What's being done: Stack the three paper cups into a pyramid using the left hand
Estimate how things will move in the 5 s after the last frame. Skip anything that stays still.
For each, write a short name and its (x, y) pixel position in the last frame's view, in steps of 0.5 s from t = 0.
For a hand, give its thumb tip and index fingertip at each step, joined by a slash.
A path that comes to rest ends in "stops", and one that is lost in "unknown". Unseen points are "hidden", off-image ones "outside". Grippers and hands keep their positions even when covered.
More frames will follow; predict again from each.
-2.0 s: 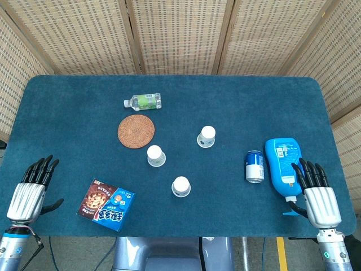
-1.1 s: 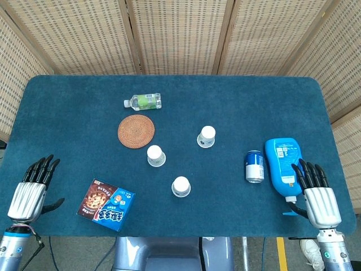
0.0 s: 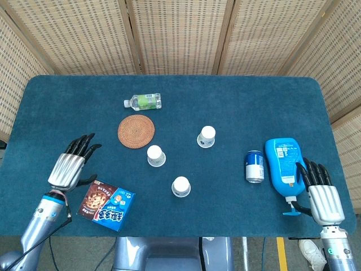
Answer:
white paper cup: (156, 156) (156, 156) (156, 156) (159, 155) (168, 145) (180, 137) (189, 137) stops
left robot hand: (96, 175)/(102, 145) (134, 166)/(144, 139) (147, 164)/(157, 139) (154, 161)/(161, 141) (164, 151)/(171, 130) (176, 143)/(183, 122) (185, 143)/(192, 122) (187, 143)/(194, 122) (188, 142)/(196, 115) (182, 141)/(192, 112) (157, 156)/(173, 128)
right robot hand: (292, 202)/(297, 163) (297, 199)/(305, 161) (302, 201)/(311, 161) (305, 200)/(314, 160) (307, 198)/(317, 159) (311, 197)/(323, 158) (314, 195)/(328, 157) (315, 195)/(329, 157) (314, 195)/(328, 157) stops

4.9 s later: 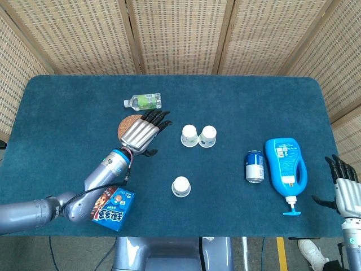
white paper cup: (181, 187) (181, 187) (181, 187) (180, 188) (181, 183) (187, 162) (196, 134) (203, 127) stops
left robot hand: (157, 151)/(172, 123) (157, 175)/(177, 152) (162, 188)/(185, 169) (169, 191)/(189, 174) (174, 187)/(191, 171) (180, 166)/(196, 148) (191, 139)/(203, 118) (199, 133)/(210, 110) (198, 133)/(209, 110) (195, 130)/(210, 103) (192, 133)/(206, 103)
right robot hand: (312, 196)/(325, 157) (314, 196)/(328, 157) (316, 196)/(330, 158) (317, 195)/(333, 157) (318, 195)/(334, 157) (318, 195)/(334, 157) (320, 195)/(337, 157) (321, 194)/(339, 157) (323, 193)/(341, 156) (323, 193)/(340, 156) (320, 194)/(337, 156)

